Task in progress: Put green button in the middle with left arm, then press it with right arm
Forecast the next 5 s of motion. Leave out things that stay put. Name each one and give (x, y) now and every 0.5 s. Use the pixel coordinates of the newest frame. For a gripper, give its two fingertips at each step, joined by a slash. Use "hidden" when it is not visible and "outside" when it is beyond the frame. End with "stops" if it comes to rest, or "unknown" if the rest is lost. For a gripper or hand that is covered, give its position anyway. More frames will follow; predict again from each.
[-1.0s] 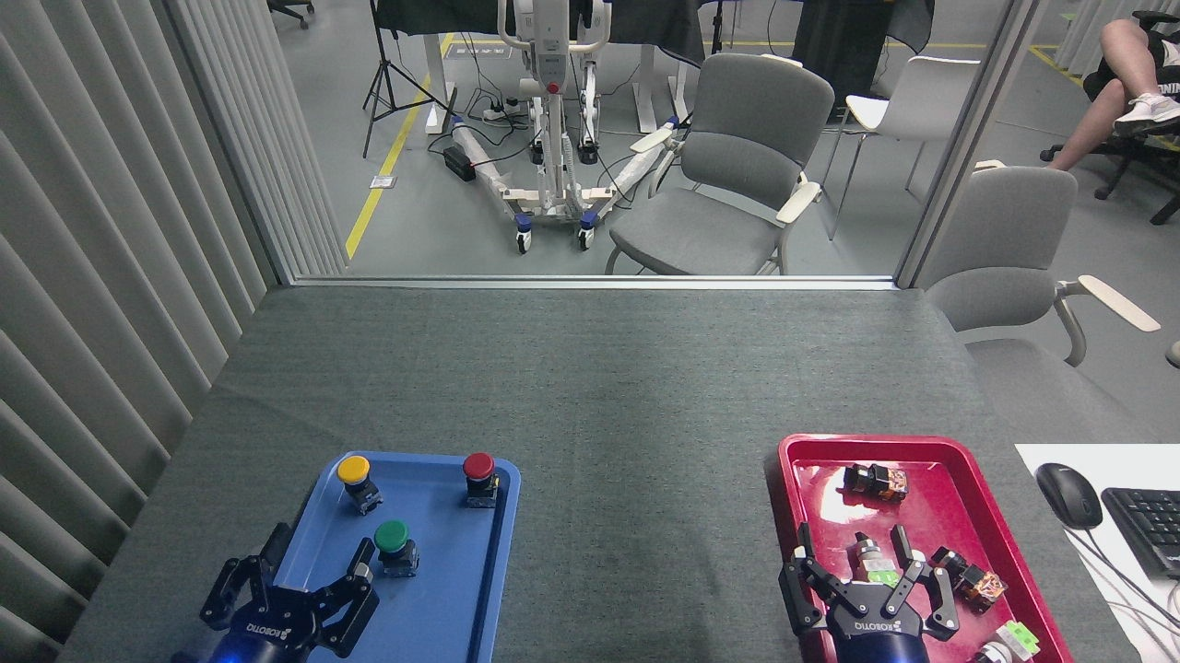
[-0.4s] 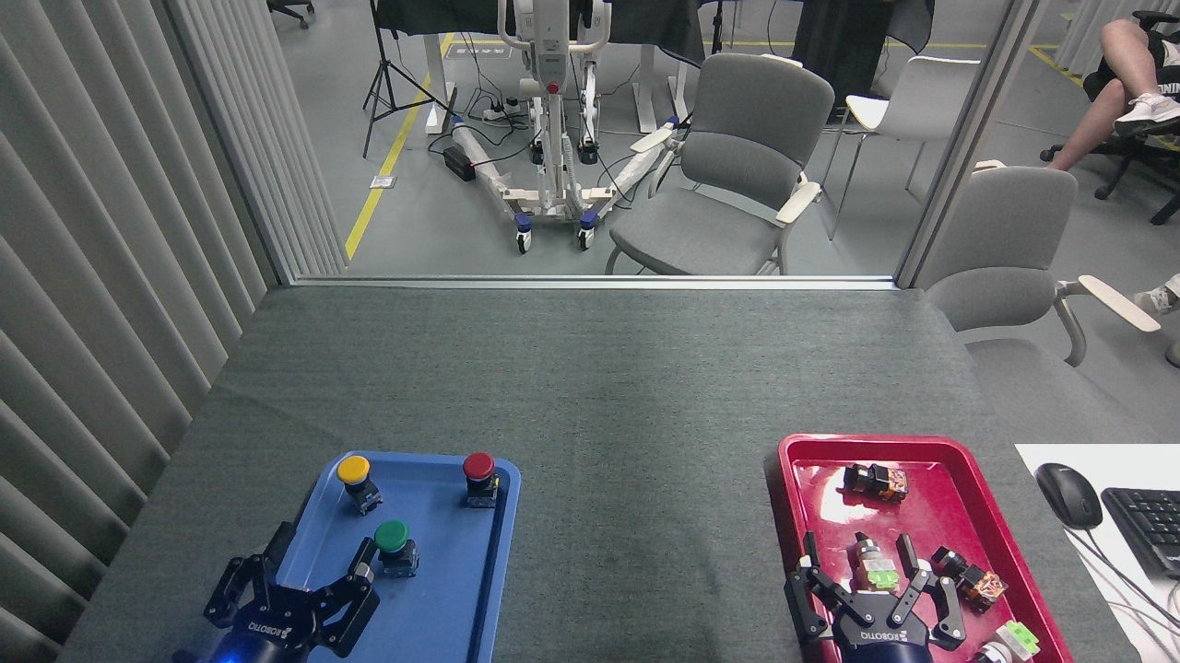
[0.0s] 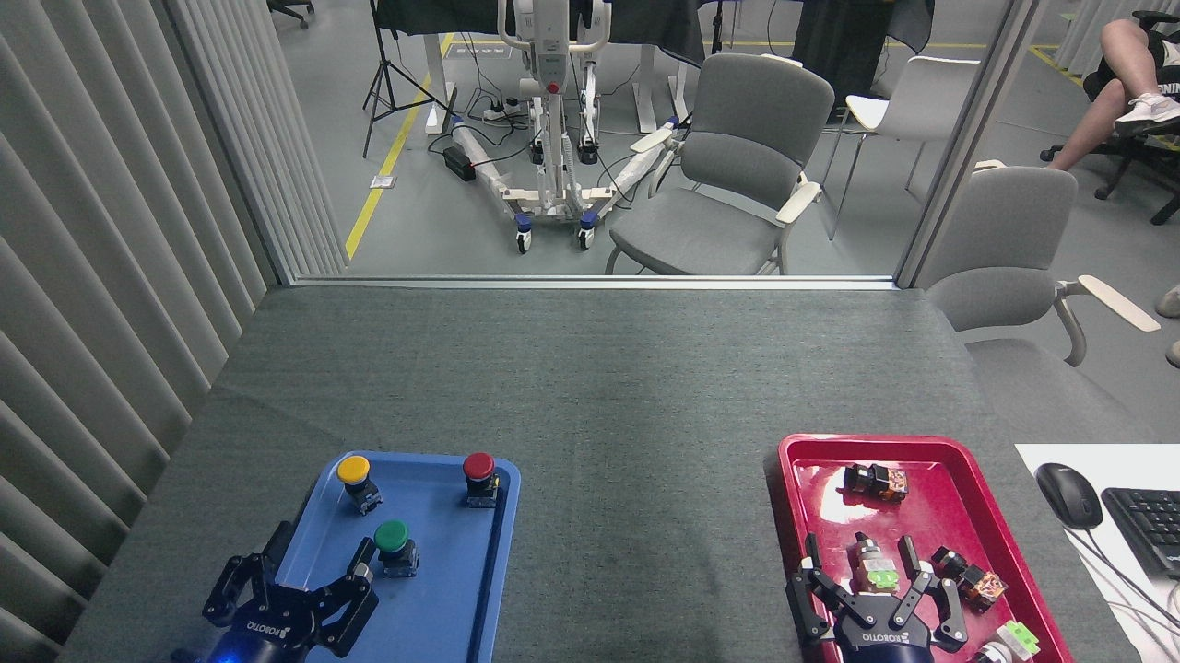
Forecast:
green push button: (395, 549) (395, 549) (395, 549) (395, 549) (395, 549) (395, 549) (385, 544) (519, 557) (648, 571) (651, 580) (656, 578)
robot's left gripper: (291, 517)/(365, 531) (293, 519)/(366, 533) (289, 527)/(363, 542) (307, 551)/(378, 563) (334, 539)/(400, 553) (358, 538)/(420, 552) (391, 532)/(399, 533) (516, 537)/(516, 537) (661, 551)/(673, 560) (624, 554)/(682, 603) (359, 536)/(432, 562)
robot's right gripper: (899, 537)/(813, 535) (899, 536)/(813, 535) (896, 536)/(810, 535) (893, 535)/(807, 535) (894, 535)/(808, 536) (894, 535)/(808, 536) (894, 535)/(808, 536) (897, 539)/(811, 539) (895, 539)/(809, 538) (880, 529)/(800, 530) (759, 512)/(759, 512)

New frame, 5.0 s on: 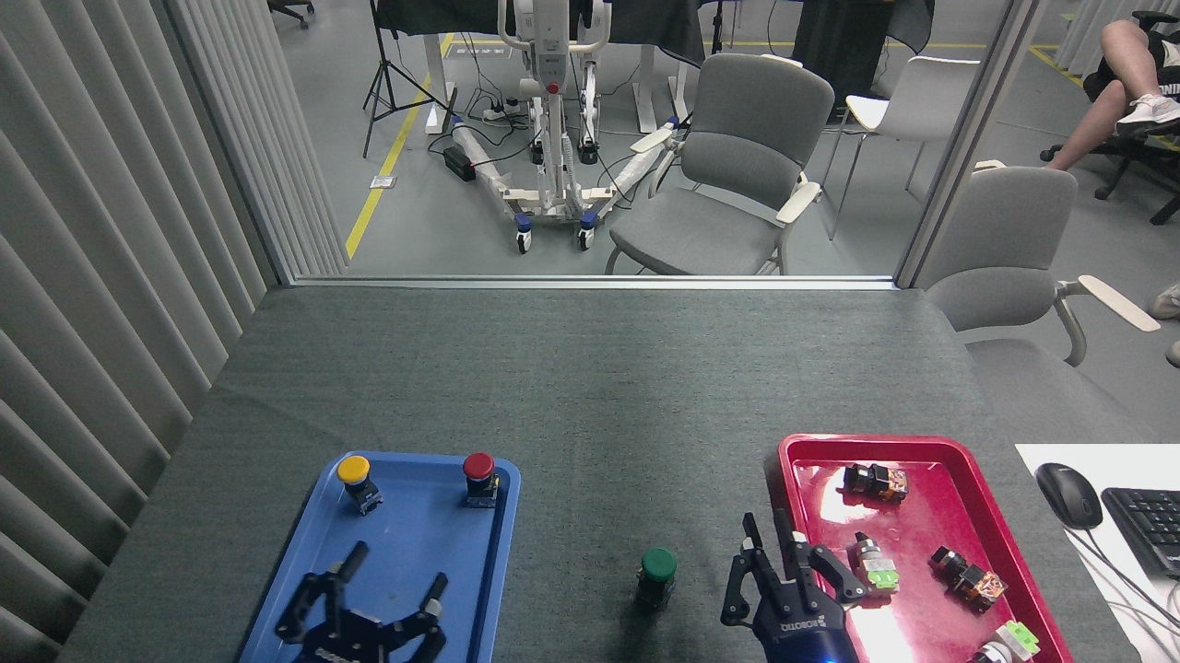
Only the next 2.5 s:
robot's left gripper: (367, 537)/(440, 564) (252, 553)/(332, 564) (211, 561)/(296, 566) (205, 556)/(291, 560) (204, 556)/(289, 559) (187, 555)/(275, 555)
robot's right gripper: (762, 512)/(762, 512) (714, 514)/(714, 514) (684, 547)/(684, 547) (676, 565)/(676, 565) (695, 527)/(695, 527) (819, 540)/(738, 544)

